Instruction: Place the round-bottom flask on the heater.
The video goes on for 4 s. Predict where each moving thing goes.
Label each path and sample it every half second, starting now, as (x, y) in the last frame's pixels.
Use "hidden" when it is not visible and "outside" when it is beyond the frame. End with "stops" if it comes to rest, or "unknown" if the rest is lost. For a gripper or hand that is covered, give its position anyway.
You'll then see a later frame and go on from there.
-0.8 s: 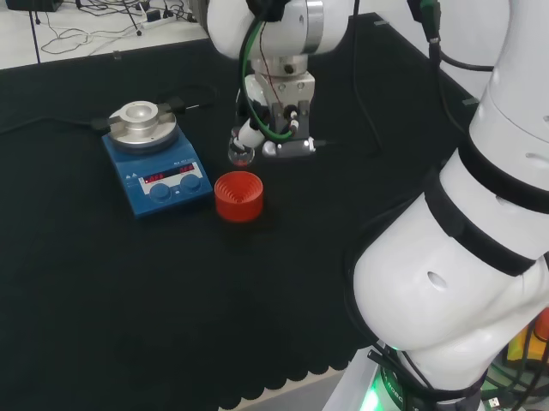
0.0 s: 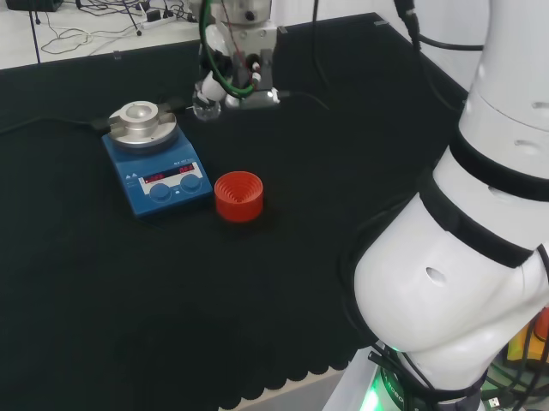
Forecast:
round-bottom glass flask: (206, 104) (170, 91) (141, 89) (130, 94) (133, 97) (136, 99) (137, 101) stops
robot's hand: (212, 93) (173, 78) (142, 79) (132, 84) (135, 84) stops

